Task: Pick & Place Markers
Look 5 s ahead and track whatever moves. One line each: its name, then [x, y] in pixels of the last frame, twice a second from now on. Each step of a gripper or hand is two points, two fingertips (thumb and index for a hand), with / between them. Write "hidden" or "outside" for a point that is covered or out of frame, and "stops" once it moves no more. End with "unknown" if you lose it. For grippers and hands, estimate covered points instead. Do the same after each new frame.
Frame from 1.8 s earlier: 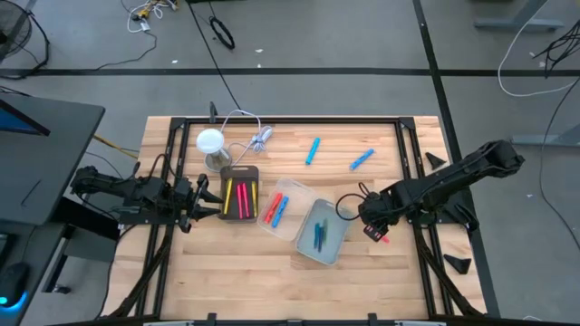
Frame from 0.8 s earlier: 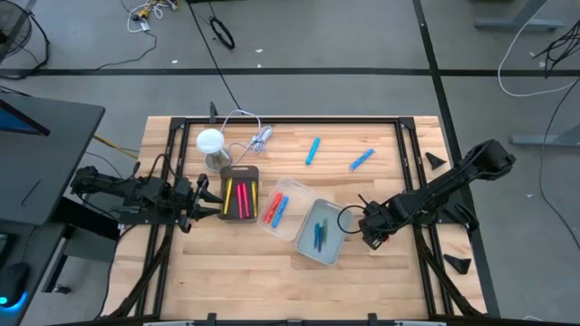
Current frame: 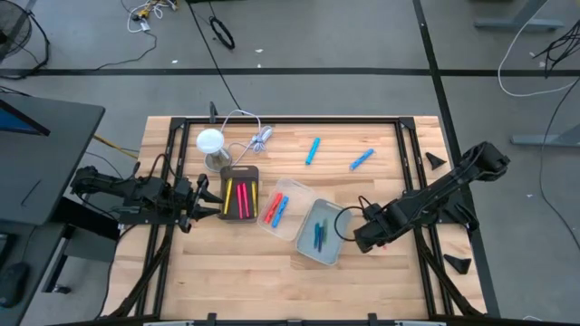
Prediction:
pink marker: [377, 237] [356, 242] [338, 242] [332, 235] stops
robot's right gripper: [379, 239]/[380, 239] [354, 254]/[355, 254] [338, 243]/[338, 243] [328, 237]/[329, 237] [329, 237]/[332, 237] [327, 236]/[334, 236] [315, 239]/[323, 237] [317, 229]/[322, 223] [326, 218]/[326, 209] [340, 212]/[334, 204] [348, 183]/[343, 176]

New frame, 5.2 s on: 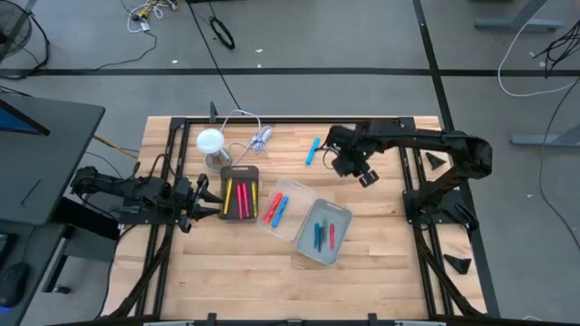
blue marker: hidden [362, 159] [362, 159] [362, 159] [362, 159] [362, 159] [364, 157] [369, 150] [367, 151] [362, 157] [343, 165]
robot's right gripper: [351, 172]/[346, 164] [360, 154]/[356, 147] [368, 144]/[364, 137] [369, 154]/[366, 148] [364, 161]/[360, 154] [362, 166]/[358, 160] [360, 163]/[359, 162] [363, 154]/[362, 152] [367, 147]/[366, 145] [359, 158]/[358, 157] [343, 173]/[341, 171]

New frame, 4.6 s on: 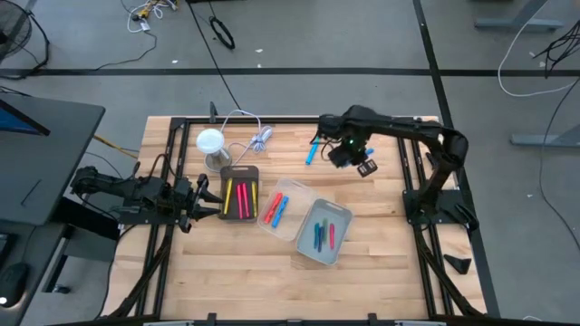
blue marker: [361, 158] [339, 167] [317, 178] [297, 201] [293, 207] stops
robot's right gripper: [356, 162]/[355, 160] [337, 173]/[336, 171] [314, 183]/[312, 182] [297, 204]/[295, 203] [290, 210]/[288, 209] [292, 213]/[290, 212] [292, 214]/[288, 211] [290, 209]/[283, 204] [291, 186]/[285, 179] [304, 175]/[298, 169] [303, 156]/[297, 150]

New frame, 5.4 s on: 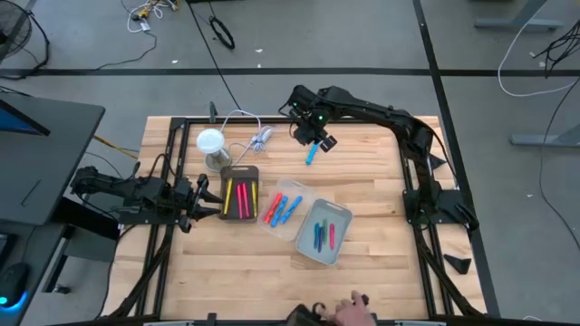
light blue marker: [313, 151] [313, 151] [313, 151] [313, 151] [313, 150] [316, 145] [329, 140] [340, 138] [322, 156] [304, 183] [294, 214]
hand on the right: [319, 309]/[354, 292] [321, 306]/[353, 287] [324, 304]/[351, 283] [325, 303]/[350, 282] [328, 305]/[352, 283] [332, 311]/[360, 288] [352, 320]/[385, 300] [382, 324]/[407, 310] outside outside outside
robot's right gripper: [309, 142]/[303, 136] [314, 142]/[309, 137] [316, 152]/[310, 147] [315, 154]/[310, 150] [315, 154]/[313, 152] [318, 149]/[316, 147] [332, 143]/[330, 141] [344, 140]/[342, 138] [331, 157]/[329, 156] [307, 178]/[305, 176] [300, 212]/[298, 210]

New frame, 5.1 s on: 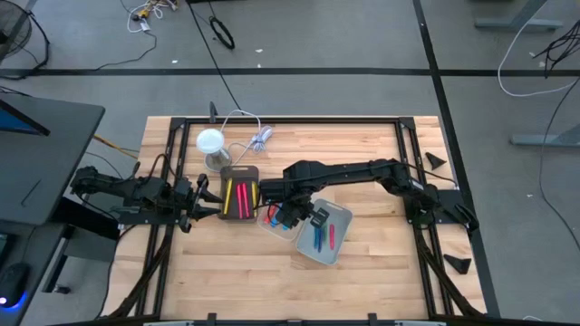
robot's right gripper: [298, 214]/[296, 212] [300, 214]/[298, 213] [298, 214]/[295, 212] [296, 211]/[288, 203] [270, 172]/[269, 159] [318, 148]/[321, 135] [348, 169]/[351, 157] [359, 165]/[363, 153] stops

